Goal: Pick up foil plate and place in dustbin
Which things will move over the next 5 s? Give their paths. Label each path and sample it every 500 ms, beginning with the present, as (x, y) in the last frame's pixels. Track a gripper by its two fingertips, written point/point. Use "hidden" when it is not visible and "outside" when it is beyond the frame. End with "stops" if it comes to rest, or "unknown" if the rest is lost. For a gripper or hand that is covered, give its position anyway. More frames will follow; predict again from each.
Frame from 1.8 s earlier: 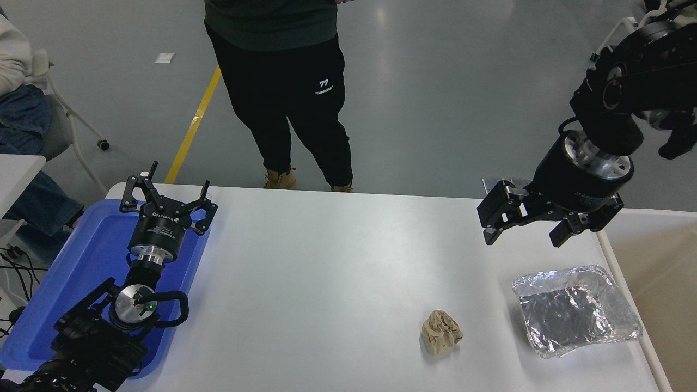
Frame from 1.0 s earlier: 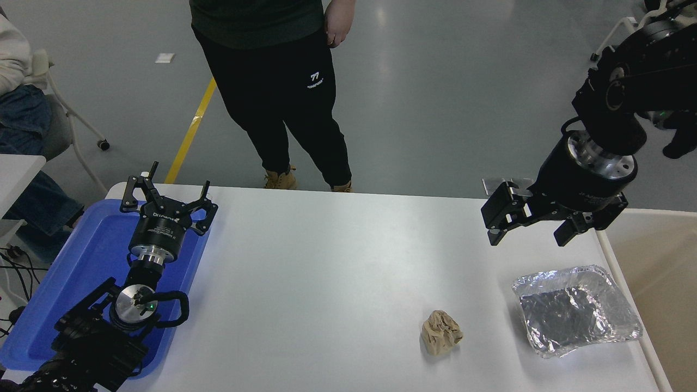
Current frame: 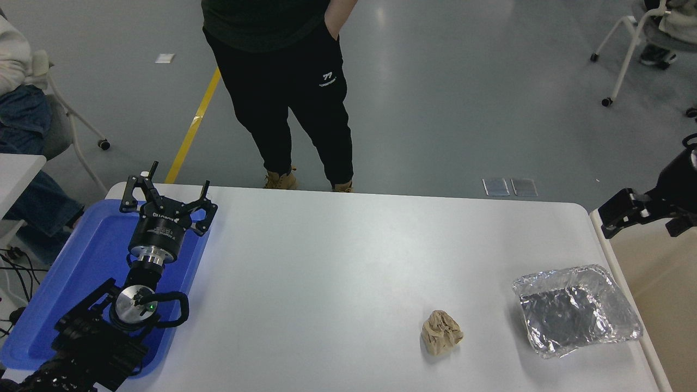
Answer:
foil plate: (575, 310) (575, 310) (575, 310) (575, 310) (573, 310) (569, 307) (563, 300) (569, 287) (601, 268) (615, 215) (634, 180)
robot's right gripper: (619, 235)/(680, 234) (635, 268)/(692, 266) (616, 280)/(667, 275) (602, 295)/(650, 292) (612, 301)/(630, 300) (611, 298)/(611, 298) (606, 292)/(606, 292) (620, 277)/(620, 277) (655, 249)/(655, 249) (692, 180)/(692, 180) outside

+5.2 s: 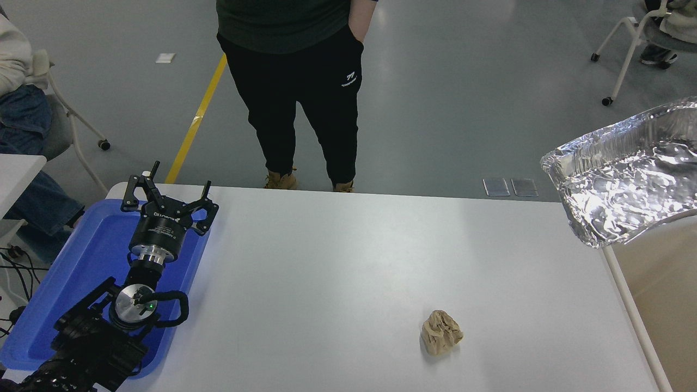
foil plate: (643, 171) (683, 198) (696, 232) (692, 240) (674, 278) (682, 284) (688, 284) hidden hidden hidden hidden
robot's right gripper: outside outside outside outside outside outside outside outside outside outside (662, 163)/outside

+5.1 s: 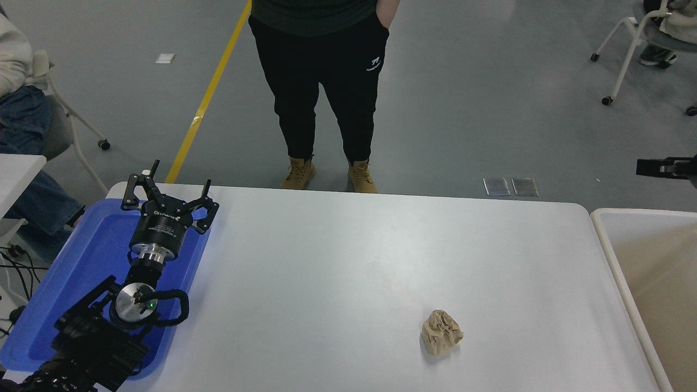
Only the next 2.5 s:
robot's right gripper: (648, 163)/outside (563, 175)/(612, 170) (502, 196)/(550, 186) (454, 225)/(506, 220) (468, 250)/(525, 248) (488, 241)/(548, 237)

